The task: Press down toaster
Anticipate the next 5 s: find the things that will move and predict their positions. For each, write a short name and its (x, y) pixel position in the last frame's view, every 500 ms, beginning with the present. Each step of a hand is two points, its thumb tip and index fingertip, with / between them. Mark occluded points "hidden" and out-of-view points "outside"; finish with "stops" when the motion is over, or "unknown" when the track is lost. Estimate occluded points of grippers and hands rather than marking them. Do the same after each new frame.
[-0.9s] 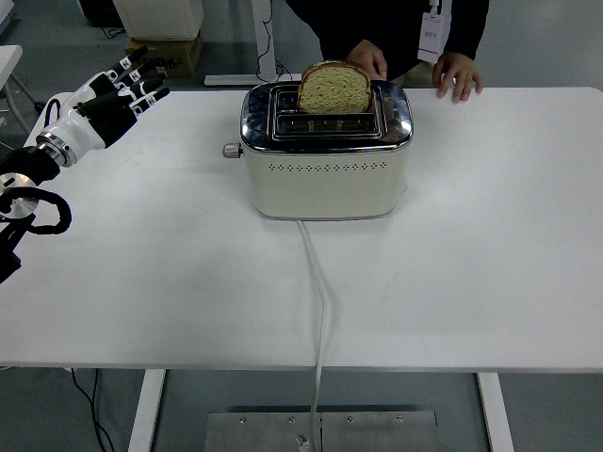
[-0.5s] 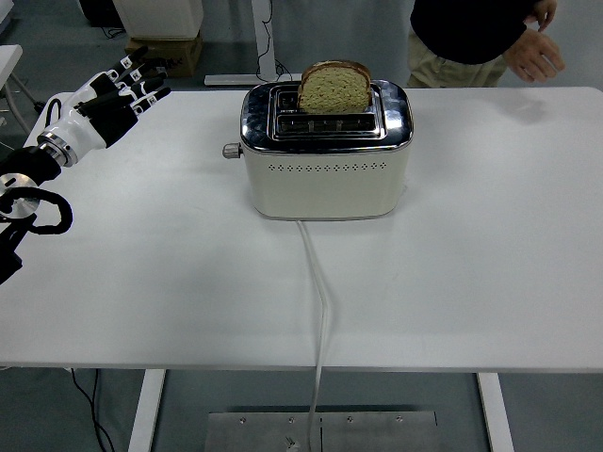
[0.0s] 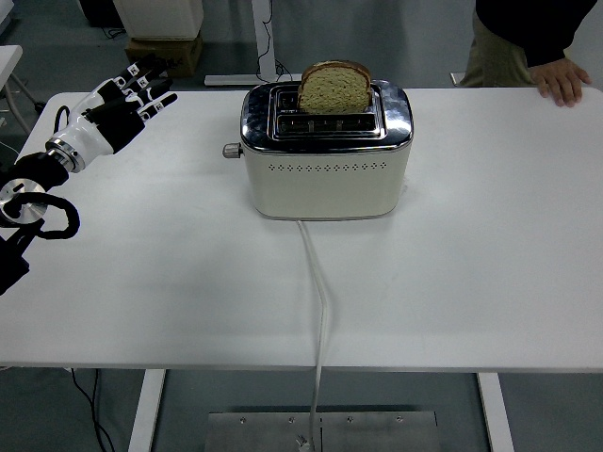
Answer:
black and white robot hand: (170, 85)/(154, 56) (172, 87)/(157, 59) (182, 95)/(166, 67) (186, 94)/(171, 66) (182, 89)/(174, 49) (152, 104)/(162, 39) (97, 173)/(130, 92) (136, 201)/(180, 131) (157, 205)/(203, 141) (174, 201)/(218, 137) (182, 213)/(227, 151)
human hand on the right: (539, 87)/(546, 97) (550, 89)/(563, 100) (572, 68)/(580, 77) (588, 47)/(596, 57) (589, 41)/(597, 52) (588, 41)/(596, 52) outside outside outside outside outside

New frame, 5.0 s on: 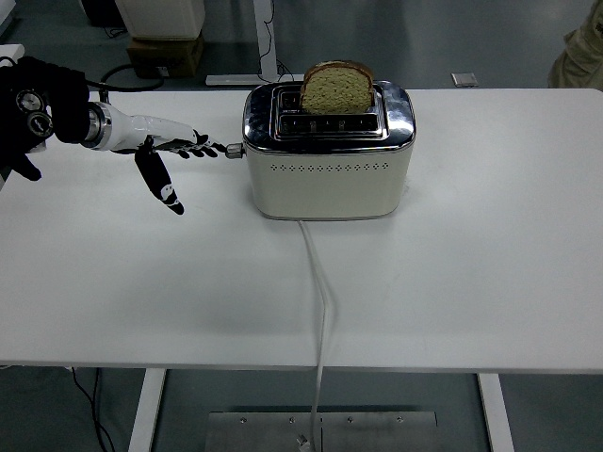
silver toaster lever: (234, 151) (234, 156) (234, 157) (234, 156) (234, 156) (234, 158) (237, 164) (238, 166) (233, 154) stops
slice of bread: (334, 90) (334, 98) (334, 99) (334, 99) (334, 99) (335, 101) (337, 108) (337, 111) (335, 95) stops
black and white robot hand: (182, 213)/(227, 151) (187, 221)/(231, 158) (190, 227)/(234, 166) (194, 225)/(239, 163) (196, 222)/(242, 159) (193, 221)/(236, 159) (198, 224)/(238, 163) (200, 241)/(238, 182) (191, 233)/(226, 173) (170, 144)/(195, 71) (188, 52)/(192, 4)

